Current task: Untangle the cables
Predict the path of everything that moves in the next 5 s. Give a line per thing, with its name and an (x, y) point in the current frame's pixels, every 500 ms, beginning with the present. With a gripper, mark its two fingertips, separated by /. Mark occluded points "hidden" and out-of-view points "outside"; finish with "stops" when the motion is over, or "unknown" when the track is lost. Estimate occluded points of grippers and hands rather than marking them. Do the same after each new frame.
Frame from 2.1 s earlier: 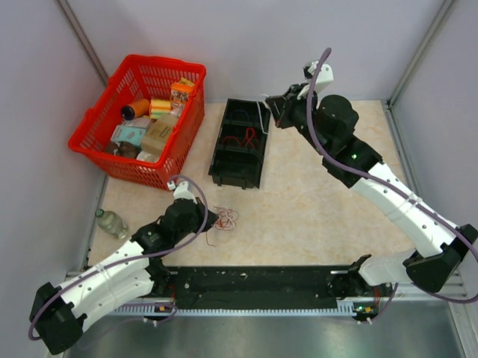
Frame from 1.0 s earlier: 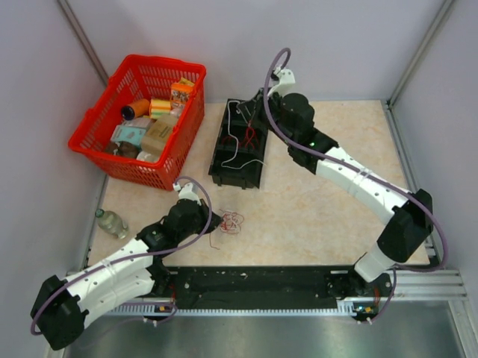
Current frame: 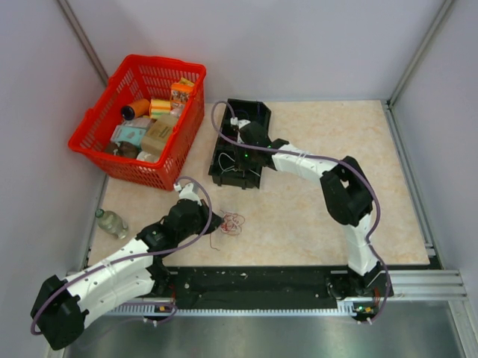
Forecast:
robot's left gripper: (222, 220)/(222, 220) (221, 223)/(227, 221) (207, 218)/(221, 214) (190, 219)/(203, 213) (193, 221)/(205, 215) (193, 221)/(206, 215) (197, 221)/(209, 216) (200, 222)/(215, 216) (207, 217)/(223, 213) (227, 224)/(233, 223) (235, 220)/(235, 220)
robot's right gripper: (235, 167)/(237, 166) (243, 168)/(258, 162) (242, 173)/(256, 167) (211, 159)/(222, 160) (201, 150)/(209, 151) (210, 160)/(210, 160) (226, 167)/(226, 167) (230, 172)/(237, 170) (240, 184)/(256, 177) (237, 221)/(244, 217) (238, 218)/(243, 216)

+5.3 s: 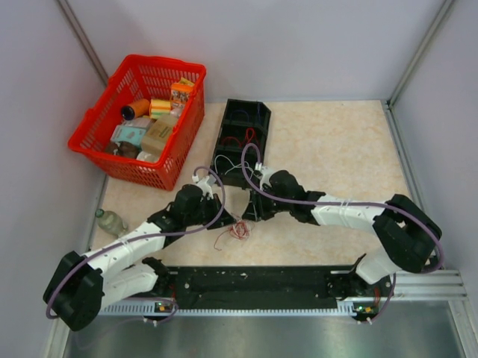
white cable: (239, 229) (242, 221) (243, 206) (209, 200) (144, 202) (91, 173) (82, 204) (228, 159) (224, 172) (207, 213) (201, 233)
white cable: (239, 230) (244, 223) (254, 211) (266, 205) (277, 203) (287, 201) (298, 199) stops
tangled red cable: (237, 231) (243, 224) (254, 211) (266, 205) (277, 204) (287, 202) (298, 200) stops
robot's left gripper: (236, 221)/(236, 221) (239, 213)/(239, 213) (217, 189)/(217, 189) (144, 173)/(144, 173) (63, 174)/(63, 174) (11, 157)/(11, 157) (69, 121)/(69, 121) (184, 127)/(184, 127) (214, 143)/(214, 143) (219, 193)/(219, 193) (191, 219)/(203, 214)
robot's right gripper: (242, 217)/(248, 215) (244, 220)/(246, 219) (260, 215)/(260, 215) (275, 202)/(275, 202) (291, 200)/(291, 200) (301, 200)/(301, 200) (312, 198)/(312, 198) (296, 196)/(314, 197) (281, 199)/(297, 193) (265, 205)/(280, 198) (224, 230)/(236, 217)

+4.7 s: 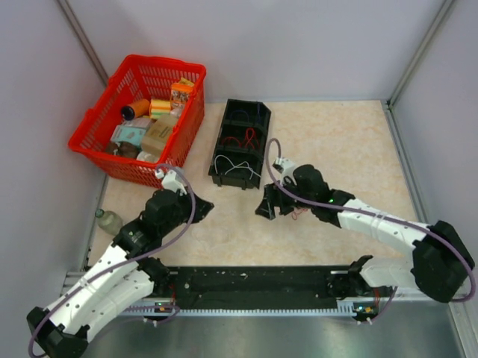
white cable: (200, 231) (201, 234) (202, 235) (203, 235) (205, 235) (212, 231) (221, 173) (222, 148) (221, 138) (224, 141) (226, 144)
robot's left gripper: (212, 204)/(212, 204) (186, 222)/(201, 215) (168, 213)/(180, 207) (155, 212)/(167, 205) (152, 214)/(164, 206) (153, 216)/(167, 206) (167, 217)/(181, 208) (170, 216)/(184, 207) (171, 216)/(186, 207) (173, 217)/(192, 206) (174, 216)/(193, 205)
robot's right gripper: (256, 211)/(270, 204) (215, 231)/(227, 218) (208, 234)/(223, 222) (207, 244)/(218, 229) (208, 242)/(212, 235) (229, 229)/(229, 229) (235, 163)/(235, 163) (228, 126)/(228, 126) (230, 108)/(230, 108) (227, 92)/(227, 92) (232, 86)/(232, 86)

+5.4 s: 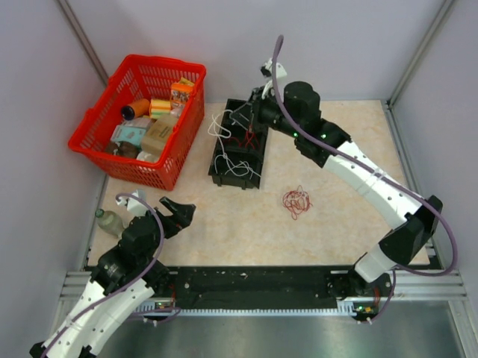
white cable: (228, 145) (230, 155) (231, 162) stops
white cable: (296, 201) (296, 201) (296, 201) (296, 201) (296, 201) (296, 201) (296, 202) (292, 207) (279, 216) (270, 214) (266, 210)
tangled red cable: (297, 202) (297, 202) (297, 202) (297, 202) (297, 202) (297, 202) (296, 203) (292, 208) (279, 216) (270, 214) (266, 210)
robot's left gripper: (174, 216)/(193, 206) (174, 216)/(193, 206) (176, 216)/(194, 206) (182, 217)/(202, 209) (217, 216)/(234, 212) (275, 199)/(289, 203) (292, 193)/(304, 199) (291, 206)/(291, 206) (277, 206)/(277, 206) (269, 202)/(269, 202) (267, 200)/(267, 200)
robot's right gripper: (231, 114)/(231, 114) (240, 136)/(240, 136) (244, 164)/(244, 164) (234, 161)/(240, 159) (268, 169)/(286, 166) (307, 201)/(319, 207) (322, 204)/(331, 213) (319, 209)/(329, 217) (290, 215)/(301, 220) (286, 214)/(295, 214) (279, 210)/(288, 209)

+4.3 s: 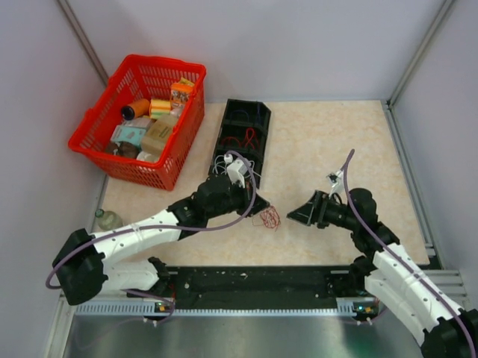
white cable: (270, 217) (268, 211) (265, 207) (269, 201) (295, 201) (288, 201) (277, 201) (271, 211) (265, 217) (254, 210) (257, 212)
tangled red cable: (270, 217) (268, 211) (265, 207) (269, 201) (295, 201) (288, 201) (277, 201) (271, 211) (265, 217) (254, 209) (250, 211)
robot's left gripper: (269, 204)/(269, 204) (268, 200)/(268, 200) (267, 197)/(267, 197) (247, 181)/(247, 181) (137, 140)/(137, 140) (246, 183)/(261, 190) (265, 194)/(278, 200) (262, 200)/(275, 204) (260, 207)/(260, 207) (249, 200)/(249, 200) (247, 202)/(247, 202)
robot's right gripper: (288, 214)/(297, 216) (279, 215)/(289, 214) (267, 206)/(273, 203) (276, 199)/(276, 199) (309, 207)/(309, 207) (297, 205)/(297, 205) (279, 203)/(279, 203) (271, 209)/(271, 209) (271, 207)/(277, 205) (270, 233)/(286, 227) (278, 236)/(279, 235)

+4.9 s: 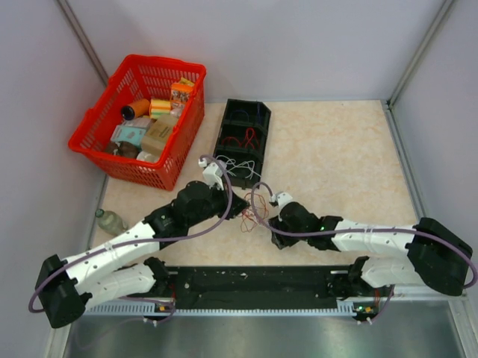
white cable: (254, 213) (280, 205) (335, 179) (424, 116) (395, 120) (302, 93) (289, 86) (272, 104) (264, 106) (256, 108) (253, 101)
tangled red cable: (252, 211) (231, 208) (226, 213) (215, 221) (214, 221) stops
robot's left gripper: (248, 203)/(248, 203) (224, 200)/(224, 200) (213, 209)/(213, 209) (201, 219)/(201, 219) (203, 217)/(203, 217) stops
robot's right gripper: (273, 239)/(281, 234) (329, 182)/(329, 182) (392, 121)/(392, 121) (460, 64)/(460, 64) (382, 51)/(382, 51) (328, 40)/(328, 40) (289, 32)/(289, 32) (283, 25)/(283, 25) (263, 27)/(263, 27) (258, 20)/(258, 20) (245, 32)/(245, 32)

